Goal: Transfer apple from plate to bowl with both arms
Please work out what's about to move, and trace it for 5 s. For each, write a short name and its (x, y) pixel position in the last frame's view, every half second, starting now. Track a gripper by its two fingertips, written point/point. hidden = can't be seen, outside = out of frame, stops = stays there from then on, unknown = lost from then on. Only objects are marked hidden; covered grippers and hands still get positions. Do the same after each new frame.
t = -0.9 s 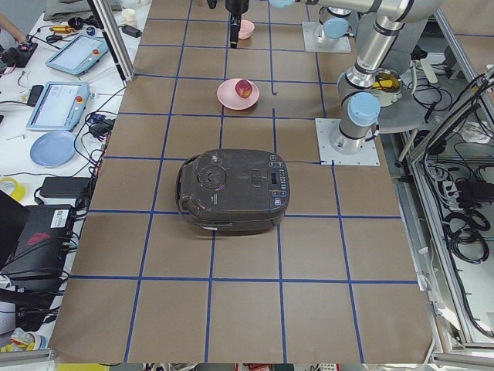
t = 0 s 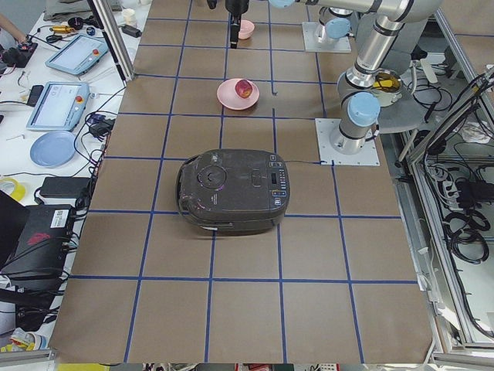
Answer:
robot's left gripper: (233, 50)/(235, 34) (233, 49)/(235, 33) (233, 50)/(235, 33) (234, 50)/(235, 34) (235, 51)/(236, 35) (235, 52)/(237, 35) (233, 56)/(233, 40) (236, 66)/(230, 51) (245, 79)/(235, 68) (248, 90)/(238, 80) (248, 95)/(239, 85)
robot's right gripper: outside outside outside outside outside outside outside outside (241, 18)/(240, 11) (243, 27)/(243, 21) (247, 31)/(247, 30)

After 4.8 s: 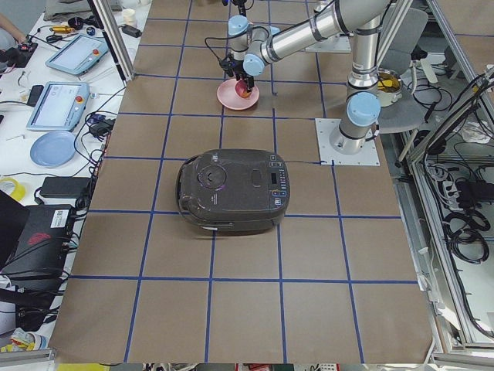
red apple: (243, 88) (240, 87) (238, 82) (237, 69) (236, 56) (241, 48) (243, 52) stops
robot's left gripper: (248, 94)/(239, 83) (247, 95)/(240, 87) (238, 89)/(233, 80) (230, 77)/(225, 68) (236, 64)/(229, 54) (246, 53)/(237, 45) (248, 55)/(239, 47) (249, 57)/(237, 46) (232, 47)/(226, 31) (229, 36)/(228, 19) (233, 37)/(237, 23)
robot's right gripper: (246, 31)/(246, 27) (245, 28)/(245, 27) (242, 34)/(242, 33) (246, 50)/(247, 49) (245, 56)/(247, 52) (233, 34)/(235, 26) (229, 5)/outside outside outside outside outside

